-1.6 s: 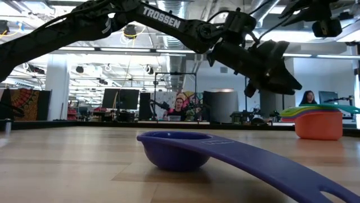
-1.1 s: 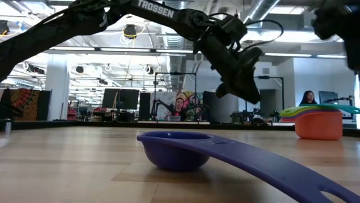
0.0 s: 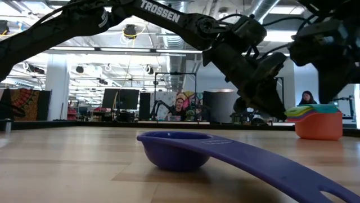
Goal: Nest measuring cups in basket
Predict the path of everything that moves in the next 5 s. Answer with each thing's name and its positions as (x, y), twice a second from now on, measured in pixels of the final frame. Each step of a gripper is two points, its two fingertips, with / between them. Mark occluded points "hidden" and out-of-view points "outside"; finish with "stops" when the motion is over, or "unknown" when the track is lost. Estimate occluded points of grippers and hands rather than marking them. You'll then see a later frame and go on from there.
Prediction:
purple measuring cup: (236, 161) (236, 161) (236, 161) (236, 161) (236, 161) (236, 161) (236, 161) (236, 161) (236, 161) (208, 162) (174, 162)
teal measuring cup: (318, 110) (320, 110) (321, 110) (314, 110) (310, 110) stops
robot's left gripper: (287, 118)/(287, 118) (289, 117)/(289, 117) (289, 117)/(289, 117) (290, 116)/(290, 116) (284, 119)/(284, 119) (244, 100)/(244, 100) (211, 104)/(211, 104) (163, 95)/(163, 95) (125, 121)/(140, 109) (122, 150)/(149, 134) (136, 158)/(157, 146)
robot's right gripper: (323, 104)/(323, 104) (319, 84)/(319, 85) outside (331, 112)/(331, 112) (318, 104)/(319, 104) (295, 72)/(298, 75) (288, 56)/(291, 61) (278, 58)/(281, 62) (271, 57)/(273, 60) (273, 62)/(275, 65) (273, 67)/(276, 70)

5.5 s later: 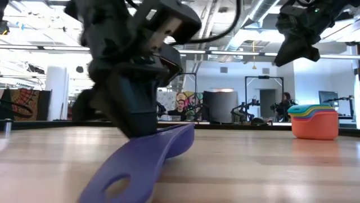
purple measuring cup: (139, 162) (191, 106) (225, 85) (242, 81) (254, 78) (266, 76) (286, 78) (308, 82) (322, 92) (321, 94) (315, 103)
robot's left gripper: (151, 151)/(152, 151) (191, 105)/(191, 105) (219, 86)/(219, 86) (259, 77)/(259, 77) (261, 79)/(261, 79) (262, 78)/(262, 78) (256, 78)/(257, 76) (247, 85)/(250, 79) stops
robot's right gripper: (275, 63)/(277, 67) (290, 62)/(292, 66) (318, 77)/(321, 79) (313, 75)/(316, 77) (274, 62)/(283, 70) (263, 71)/(270, 77) (278, 71)/(278, 71) (306, 79)/(307, 79) (316, 87)/(318, 89) (317, 88)/(323, 94) (319, 89)/(325, 95)

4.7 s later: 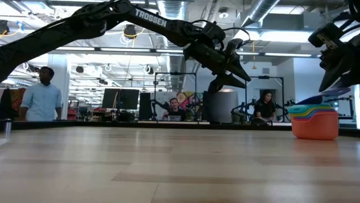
purple measuring cup: (321, 97) (311, 107) (311, 107) (311, 107) (301, 108) (298, 108) (298, 108) (290, 107) (277, 107) (266, 107) (266, 107)
teal measuring cup: (310, 110) (310, 110) (310, 110) (310, 110) (304, 110) (302, 110) (302, 110) (293, 110) (279, 109) (269, 109) (269, 109)
stack of colorful measuring cups with orange base: (314, 123) (314, 123) (314, 123) (314, 123) (311, 122) (310, 122) (310, 122) (299, 122) (283, 122) (271, 121) (271, 121)
robot's left gripper: (248, 85)/(252, 79) (249, 85)/(252, 79) (249, 97)/(253, 93) (268, 114)/(272, 110) (272, 119)/(276, 116) (265, 120)/(269, 117) (239, 98)/(242, 95) (229, 99)/(232, 96) (216, 98)/(219, 95) (209, 92)/(211, 89) (206, 85)/(209, 82)
robot's right gripper: (320, 92)/(327, 98) (320, 89)/(326, 95) (340, 102)/(346, 105) (332, 111)/(334, 112) (309, 108)/(310, 109) (330, 108)/(330, 109) outside (335, 130)/(334, 132) (304, 128)/(306, 132) (286, 96)/(289, 104) (286, 69)/(288, 82)

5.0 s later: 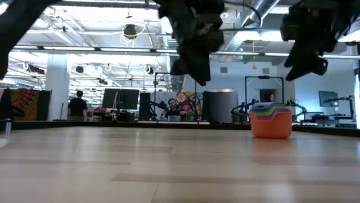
purple measuring cup: (266, 107) (266, 107) (266, 107) (266, 107) (266, 107) (266, 107) (266, 107) (262, 107) (260, 107) stops
teal measuring cup: (269, 109) (269, 109) (269, 109) (269, 109) (269, 109) (269, 109) (269, 109) (265, 109) (263, 109) stops
robot's left gripper: (206, 85)/(209, 82) (193, 86)/(198, 79) (227, 104)/(240, 84) (228, 106)/(245, 90) (229, 98)/(251, 83) (235, 89)/(259, 74) (251, 105)/(278, 93) (244, 115)/(273, 107) (246, 118)/(276, 110) (242, 121)/(271, 115) (237, 127)/(265, 123)
robot's right gripper: (286, 69)/(288, 82) (275, 38)/(275, 55) (259, 17)/(262, 33) (263, 27)/(267, 40) (259, 35)/(265, 47) (259, 35)/(265, 47) (259, 36)/(266, 49) (263, 40)/(269, 52) stops

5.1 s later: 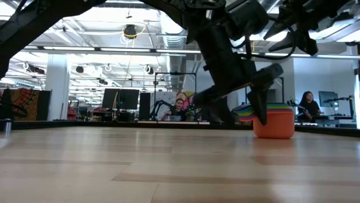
purple measuring cup: (258, 107) (258, 107) (257, 107) (256, 107) (255, 107) (255, 107) (255, 107) (253, 107) (252, 102) (246, 103) (246, 103)
teal measuring cup: (260, 109) (260, 109) (259, 109) (259, 109) (258, 109) (258, 109) (258, 109) (255, 109) (253, 104) (247, 105) (247, 105)
stack of colorful measuring cups with orange base: (268, 121) (267, 121) (267, 121) (266, 121) (265, 121) (265, 121) (265, 121) (262, 121) (258, 116) (251, 117) (251, 118)
robot's left gripper: (236, 127)/(263, 124) (238, 129)/(255, 126) (239, 117)/(257, 114) (240, 120)/(257, 117) (244, 122)/(256, 120) (246, 121)/(255, 119) (245, 122)/(252, 120) (243, 122)/(251, 119) (241, 111)/(248, 107) (228, 115)/(235, 111) (231, 114)/(239, 110)

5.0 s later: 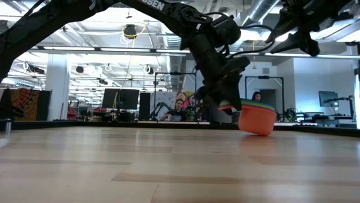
purple measuring cup: (246, 103) (250, 101) (241, 109) (241, 109) (242, 109) (242, 109) (242, 109) (241, 108) (241, 107) (237, 106) (229, 107)
teal measuring cup: (247, 105) (252, 104) (243, 111) (243, 111) (244, 111) (244, 111) (243, 111) (243, 110) (243, 109) (239, 109) (230, 109)
stack of colorful measuring cups with orange base: (251, 118) (256, 117) (249, 121) (249, 121) (250, 121) (250, 121) (249, 121) (249, 120) (249, 119) (245, 119) (237, 119)
robot's left gripper: (231, 114)/(239, 110) (237, 111)/(245, 106) (229, 114)/(235, 111) (229, 114)/(237, 111) (230, 121)/(240, 120) (229, 125)/(238, 125) (231, 125)/(235, 125) (231, 124)/(235, 125) (231, 124)/(235, 124) (232, 114)/(236, 113) (227, 114)/(232, 113)
robot's right gripper: (265, 43)/(271, 54) (265, 44)/(271, 54) (265, 44)/(271, 54) (265, 44)/(271, 54) (265, 44)/(271, 55) (265, 44)/(271, 55) (265, 44)/(271, 54) (265, 44)/(271, 54) (265, 44)/(271, 54) (265, 44)/(271, 54) (268, 52)/(274, 61)

